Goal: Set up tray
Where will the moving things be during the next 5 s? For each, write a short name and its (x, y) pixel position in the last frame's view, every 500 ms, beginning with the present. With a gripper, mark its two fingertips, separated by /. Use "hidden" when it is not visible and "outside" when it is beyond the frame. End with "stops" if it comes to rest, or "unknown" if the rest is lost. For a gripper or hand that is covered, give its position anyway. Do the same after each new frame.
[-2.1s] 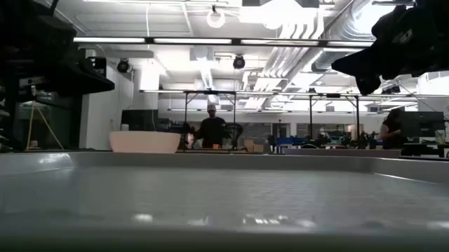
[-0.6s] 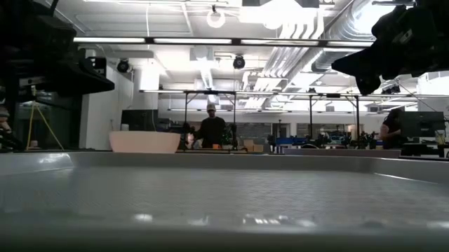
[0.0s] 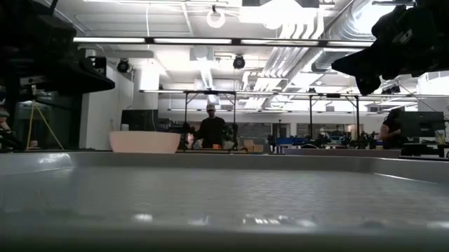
robot's left gripper: (114, 88)/(111, 89) (122, 86)/(121, 87) (129, 70)/(128, 69) (131, 51)/(131, 50) (131, 51)/(131, 51) (131, 52)/(131, 51) (132, 53)/(131, 52) stops
robot's right gripper: (329, 82)/(329, 82) (329, 83)/(329, 83) (329, 81)/(329, 81) (338, 21)/(338, 21) (329, 2)/(329, 2) (357, 8)/(357, 8) (388, 23)/(388, 23) outside outside outside outside

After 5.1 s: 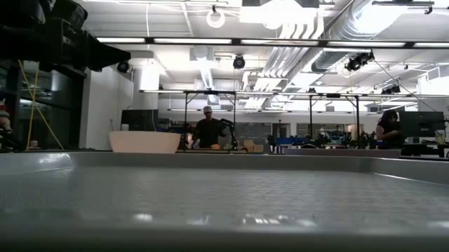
blue mug: hidden hidden hidden hidden hidden (372, 100) (338, 112) (344, 118) (355, 125) (358, 132) (360, 137)
robot's right gripper: outside outside outside outside outside (338, 109)/(338, 109) (330, 116)/(330, 116) (328, 119)/(328, 119) (344, 132)/(344, 132) (344, 146)/(344, 146) (346, 148)/(346, 148)

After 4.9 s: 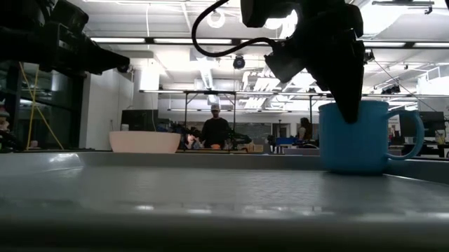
purple plate: (342, 155) (342, 155) (342, 155) (342, 155) (342, 155) (342, 155) (342, 155) (342, 155) (344, 155) (349, 155) (352, 154)
robot's right gripper: (347, 148)/(347, 148) (345, 147)/(346, 147) (334, 121)/(339, 127) (304, 79)/(314, 85) (300, 118)/(308, 120) (306, 148)/(311, 147) (295, 159)/(301, 157) (290, 160)/(300, 158) (295, 170)/(305, 166) (332, 190)/(340, 185) (323, 183)/(325, 182)

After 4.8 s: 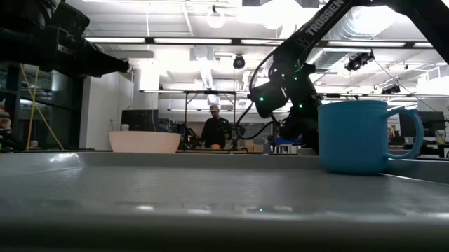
blue mug: (360, 137) (360, 137) (360, 137) (360, 137) (360, 137) (360, 137) hidden hidden hidden hidden (377, 137)
purple plate: (354, 155) (349, 152) (322, 126) (277, 67) (224, 11) (270, 10) (352, 54) (349, 76) (373, 89) (381, 100) (368, 154)
gray tray: (230, 186) (230, 186) (230, 186) (230, 186) (230, 186) (230, 186) (230, 186) (231, 186) (234, 186) (240, 186) (241, 186)
robot's left gripper: (129, 66)/(128, 65) (129, 68)/(128, 67) (129, 67)/(128, 67) (129, 67)/(128, 67) (129, 67)/(128, 67) (130, 60)/(129, 60) (131, 44)/(131, 42) stops
robot's right gripper: (325, 185)/(332, 182) (323, 178)/(324, 178) (299, 124)/(299, 124) (258, 45)/(258, 45) outside outside (266, 6)/(266, 6) (217, 36)/(217, 36) (257, 114)/(257, 114) (245, 136)/(255, 141) (181, 109)/(231, 136)

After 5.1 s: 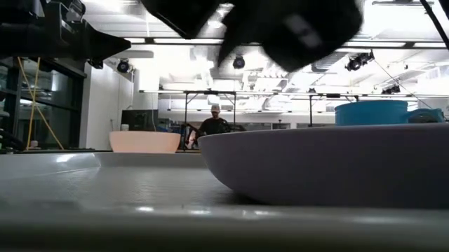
robot's left gripper: (131, 44)/(130, 42) (129, 40)/(127, 39) (133, 49)/(132, 47) (140, 55)/(141, 55) (124, 85)/(125, 84) (126, 113)/(127, 113) (134, 119)/(138, 118) (130, 127)/(135, 128) (130, 143)/(135, 144) (137, 146)/(141, 146) (139, 145)/(139, 145)
robot's right gripper: (122, 85)/(177, 120) (120, 39)/(137, 54) (266, 12)/(273, 16) (337, 42)/(339, 43) (354, 92)/(356, 94) (349, 102)/(352, 105) stops

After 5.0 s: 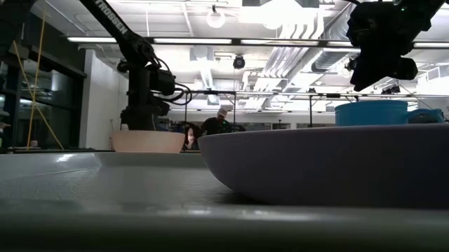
pink bowl: (149, 143) (153, 123) (160, 93) (170, 41) hidden (228, 0) (276, 31) (309, 56) (334, 76) (347, 88) (360, 100)
robot's left gripper: (139, 145)/(139, 145) (144, 136)/(144, 136) (159, 108)/(159, 108) (177, 49)/(177, 48) outside (237, 10)/(237, 9) (282, 82)/(282, 81) (313, 91)/(313, 90) (316, 115)/(316, 114) (361, 86)/(363, 79) (364, 84)/(366, 72)
robot's right gripper: (348, 102)/(351, 105) (348, 102)/(351, 105) (347, 102)/(350, 105) (347, 102)/(350, 105) (347, 102)/(349, 105) (348, 103)/(351, 106) (364, 116)/(369, 118) (365, 115)/(369, 116) (361, 113)/(366, 115) stops

